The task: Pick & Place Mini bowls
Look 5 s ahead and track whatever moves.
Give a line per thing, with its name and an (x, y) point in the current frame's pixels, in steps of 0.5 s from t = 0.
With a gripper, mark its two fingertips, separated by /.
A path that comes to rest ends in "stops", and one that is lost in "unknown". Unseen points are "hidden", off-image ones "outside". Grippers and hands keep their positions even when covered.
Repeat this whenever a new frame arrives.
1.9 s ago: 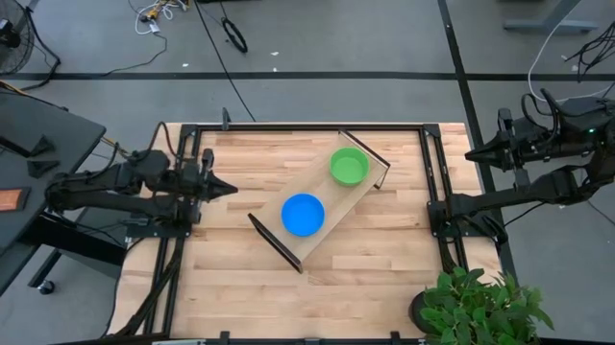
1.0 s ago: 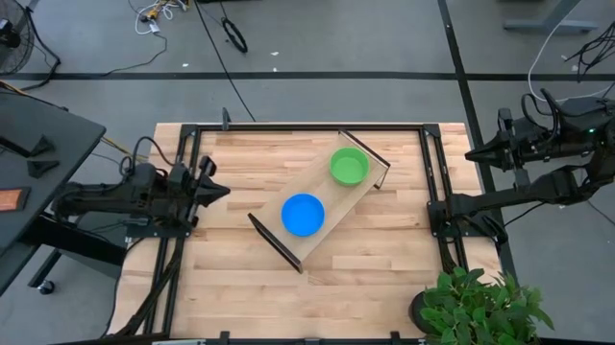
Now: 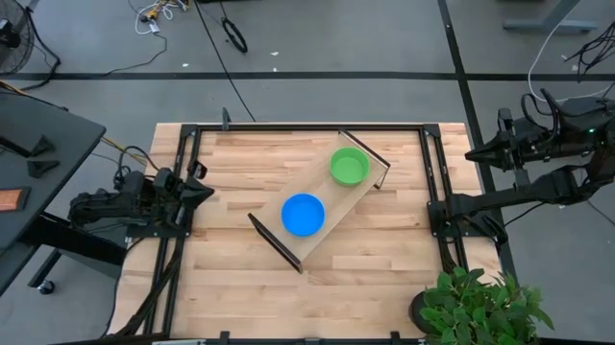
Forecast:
robot's left gripper: (210, 191)/(210, 191) (209, 192)/(209, 192) (210, 193)/(210, 193) (211, 194)/(211, 194) (217, 196)/(217, 196) (218, 196)/(218, 196) (219, 197)/(219, 197) (228, 203)/(228, 203) (234, 208)/(234, 208) stops

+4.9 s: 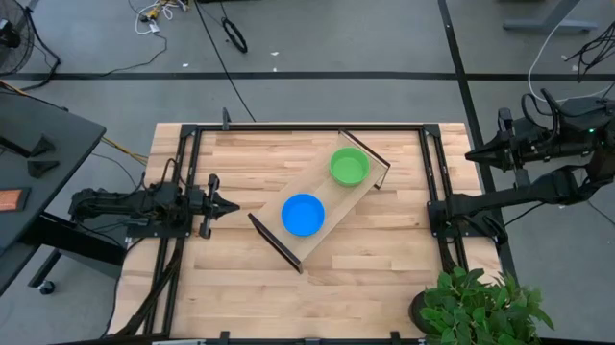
robot's right gripper: (464, 158)/(464, 156) (464, 158)/(464, 156) (464, 158)/(464, 156) (464, 158)/(464, 156) (472, 135)/(472, 133) (459, 135)/(459, 132) (449, 153)/(448, 151) (443, 167)/(442, 165) (431, 177)/(430, 175) (409, 187)/(408, 185) (393, 197)/(392, 195)

